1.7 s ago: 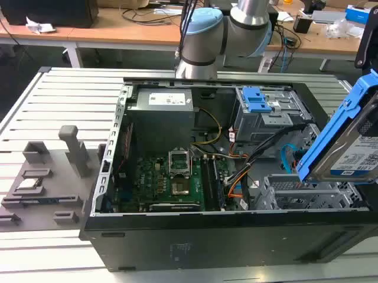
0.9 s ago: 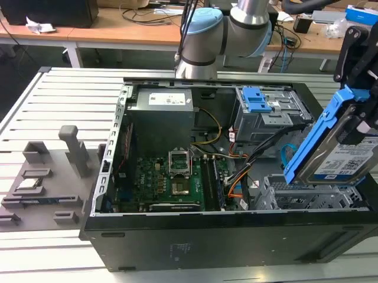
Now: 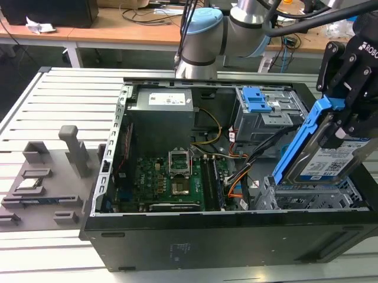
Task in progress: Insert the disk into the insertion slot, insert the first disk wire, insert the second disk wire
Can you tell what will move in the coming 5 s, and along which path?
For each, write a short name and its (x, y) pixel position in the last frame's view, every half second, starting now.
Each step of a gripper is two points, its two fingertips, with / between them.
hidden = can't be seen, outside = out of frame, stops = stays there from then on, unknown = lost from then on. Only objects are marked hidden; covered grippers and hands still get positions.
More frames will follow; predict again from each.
hard disk in blue caddy: (333, 144) (329, 148) (326, 152) (325, 153) (323, 156) (321, 159) (318, 163) (316, 165) (310, 174) (297, 193) (295, 196)
black Robotiq gripper: (330, 146)/(327, 139) (325, 151)/(322, 143) (321, 154)/(318, 146) (320, 156)/(317, 149) (317, 160)/(314, 152) (315, 163)/(312, 156) (312, 167)/(309, 160) (311, 170)/(308, 162) (310, 171)/(306, 162) (310, 172)/(302, 158) (307, 167)/(303, 159)

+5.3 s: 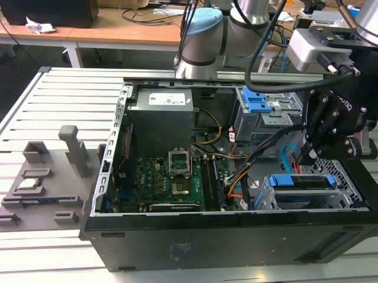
black Robotiq gripper: (305, 164)/(304, 160) (305, 164)/(304, 160) (306, 164)/(305, 160) (308, 164)/(307, 160) (318, 163)/(315, 158) (325, 160)/(319, 152) (328, 158)/(318, 149) (326, 158)/(309, 151) (323, 158)/(308, 152) (320, 159)/(309, 153) (316, 159)/(310, 154)

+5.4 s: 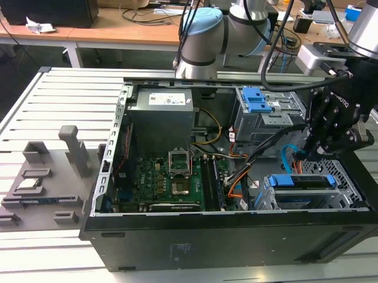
red and orange power cable: (299, 163) (300, 164) (301, 165) (302, 166) (302, 167) (303, 168) stops
black Robotiq gripper: (313, 159)/(310, 155) (314, 163)/(312, 159) (315, 167)/(313, 162) (317, 170)/(314, 166) (318, 174)/(316, 170) (318, 176)/(316, 171) (318, 177)/(316, 173) stops

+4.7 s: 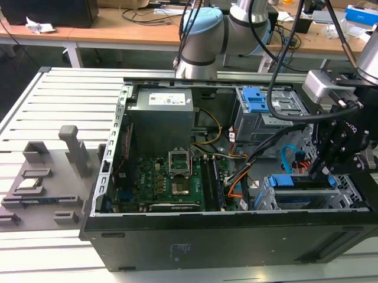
black Robotiq gripper: (317, 179)/(315, 175) (320, 179)/(317, 171) (324, 175)/(319, 166) (326, 168)/(322, 161) (329, 162)/(325, 156) (330, 161)/(326, 155) (330, 160)/(327, 154) (330, 161)/(326, 154) (331, 162)/(324, 152) (324, 162)/(317, 151) (313, 162)/(307, 150)

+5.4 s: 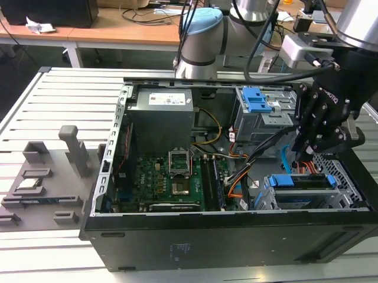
blue SATA data cable: (289, 156) (289, 156) (289, 156) (289, 156) (289, 157) (290, 160) (291, 161) stops
black Robotiq gripper: (304, 161)/(299, 150) (302, 161)/(298, 152) (302, 160)/(299, 154) (302, 160)/(299, 154) (303, 164)/(299, 158) (304, 171)/(300, 164) (307, 175)/(300, 167) (308, 177)/(304, 170) stops

